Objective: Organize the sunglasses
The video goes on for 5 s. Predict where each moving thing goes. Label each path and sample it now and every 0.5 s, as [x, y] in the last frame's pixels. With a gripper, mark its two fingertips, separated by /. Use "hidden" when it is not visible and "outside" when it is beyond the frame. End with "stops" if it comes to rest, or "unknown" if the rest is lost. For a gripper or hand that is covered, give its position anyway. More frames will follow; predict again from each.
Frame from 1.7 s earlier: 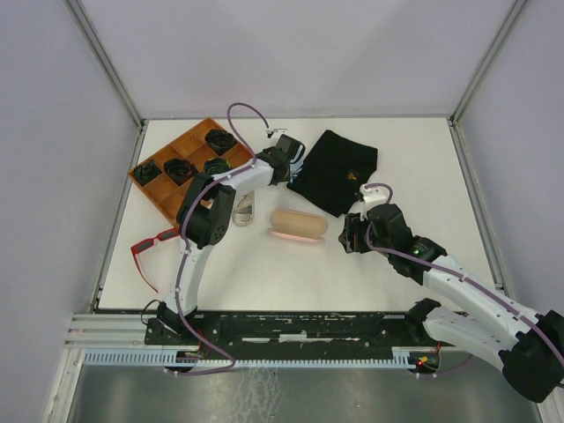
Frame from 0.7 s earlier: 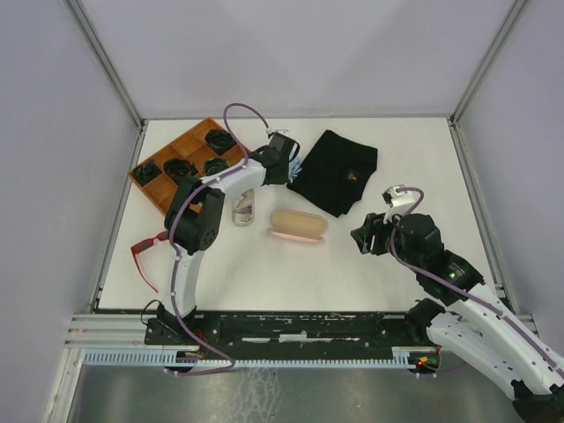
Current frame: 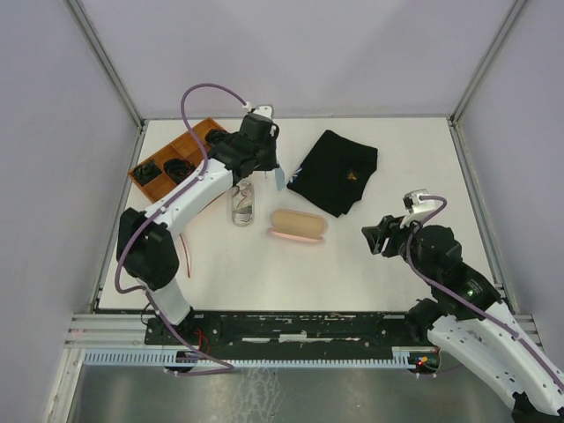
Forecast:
light blue cleaning cloth: [279, 178] [293, 210] [308, 242] [312, 266] [304, 273] [301, 274] [301, 275] [299, 276] stops
robot's left gripper: [274, 161]/[274, 161] [259, 175]/[259, 175] [286, 228]/[286, 228] [293, 269]/[293, 269] [281, 272]/[281, 272] [274, 282]/[274, 282] [268, 274]/[284, 278] [267, 259]/[284, 262] [270, 253]/[283, 255] stops
robot's right gripper: [362, 228]/[378, 224] [362, 227]/[378, 223] [357, 226]/[373, 222] [353, 227]/[369, 223] [342, 238]/[356, 233] [328, 264]/[338, 260] [327, 262]/[339, 260] [325, 264]/[336, 263] [318, 268]/[327, 267] [321, 272]/[328, 271] [322, 270]/[324, 270]

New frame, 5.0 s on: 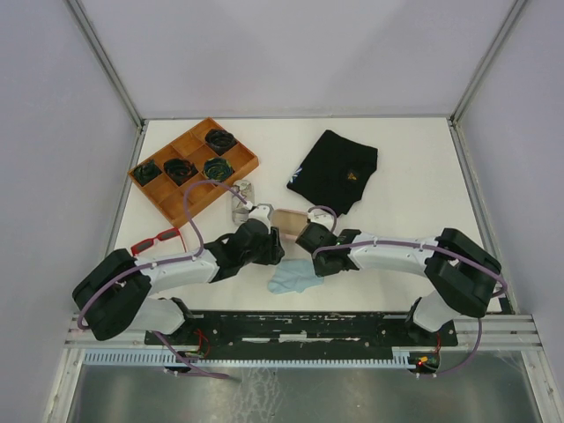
robot's left gripper: [271, 250]/[283, 252] [272, 248]/[285, 249] [273, 253]/[285, 255] [282, 261]/[284, 262] [292, 267]/[292, 267] [289, 267]/[300, 274] [289, 266]/[297, 270] [295, 267]/[304, 270] [293, 269]/[303, 273] [296, 271]/[305, 274] [299, 267]/[307, 270]
robot's right gripper: [322, 270]/[323, 270] [318, 259]/[318, 259] [318, 251]/[318, 251] stops

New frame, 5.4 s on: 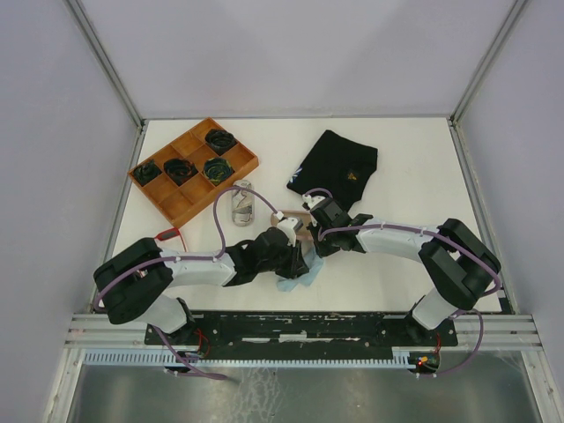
robot's left gripper: [305, 268]/[308, 269] [303, 268]/[308, 270] [301, 267]/[309, 270] [304, 266]/[309, 267] [307, 265]/[307, 265] [302, 261]/[302, 261] [301, 251]/[301, 251] [292, 251]/[292, 251] [295, 255]/[295, 255] [290, 252]/[296, 253] [289, 255]/[295, 257]

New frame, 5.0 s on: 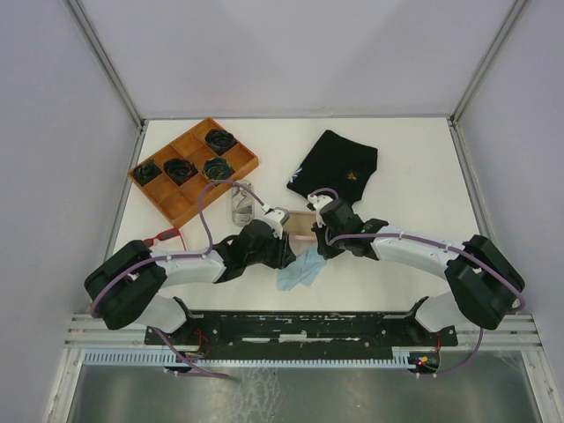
light blue cleaning cloth: [300, 268] [302, 267] [302, 266] [300, 265] [300, 265] [300, 264] [300, 263] [299, 260] [297, 258] [293, 255] [293, 259]
robot's left gripper: [289, 255]/[295, 257] [289, 256]/[296, 260] [292, 261]/[299, 265] [292, 263]/[299, 268] [292, 263]/[300, 269] [293, 262]/[294, 263] [294, 259]/[294, 259] [291, 253]/[291, 253] [283, 240]/[283, 240] [275, 234]/[275, 234] [273, 244]/[273, 244]
robot's right gripper: [319, 251]/[319, 251] [323, 252]/[323, 252] [322, 249]/[322, 249] [315, 247]/[315, 247] [314, 247]/[314, 247] [315, 247]/[315, 247] [315, 248]/[315, 248] [317, 248]/[317, 248] [316, 245]/[316, 245] [309, 239]/[309, 239] [310, 247]/[310, 247]

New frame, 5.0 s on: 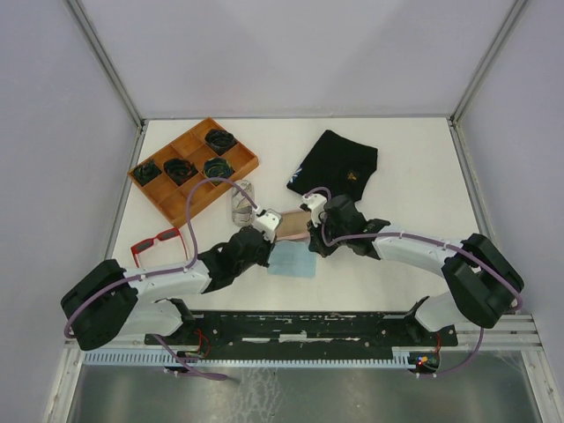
robot's left gripper: [274, 244]/[274, 244] [275, 248]/[275, 248] [274, 251]/[274, 251] [272, 255]/[272, 255] [273, 257]/[273, 258] [270, 261]/[273, 262] [266, 257]/[275, 261] [259, 251]/[273, 255] [264, 253]/[276, 257] [267, 252]/[278, 255] [269, 251]/[279, 254]
robot's right gripper: [310, 248]/[310, 248] [310, 251]/[310, 251] [310, 254]/[310, 254] [308, 258]/[308, 258] [309, 261]/[309, 261] [308, 263]/[308, 263] [311, 271]/[314, 268] [316, 260]/[323, 255] [316, 253]/[326, 251] stops

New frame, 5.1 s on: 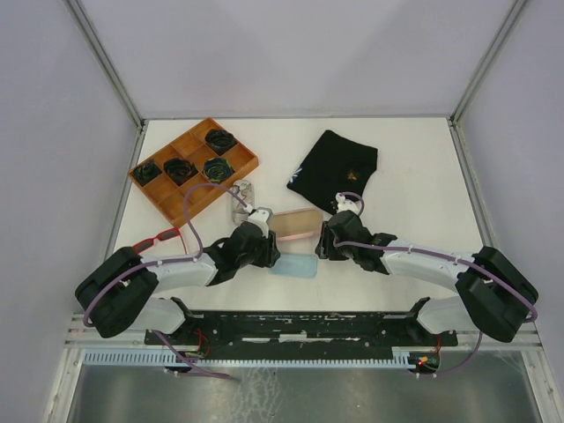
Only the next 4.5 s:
light blue cleaning cloth: [293, 265] [293, 265] [292, 265] [292, 265] [292, 265] [292, 265] [295, 261] [297, 245] [298, 233] [298, 227]
robot's left gripper: [270, 252]/[279, 254] [276, 254]/[278, 255] [274, 257]/[274, 257] [274, 257]/[274, 257] [274, 257]/[274, 257] [275, 257]/[275, 257] [279, 252]/[279, 252] [282, 237]/[282, 237] [279, 225]/[279, 225] [279, 220]/[279, 220]
robot's right gripper: [316, 250]/[326, 250] [317, 250]/[327, 250] [312, 255]/[322, 255] [308, 255]/[317, 255] [308, 256]/[313, 256] [311, 256]/[311, 256] [312, 249]/[312, 249] [315, 237]/[315, 237] [316, 223]/[316, 223] [316, 215]/[316, 215]

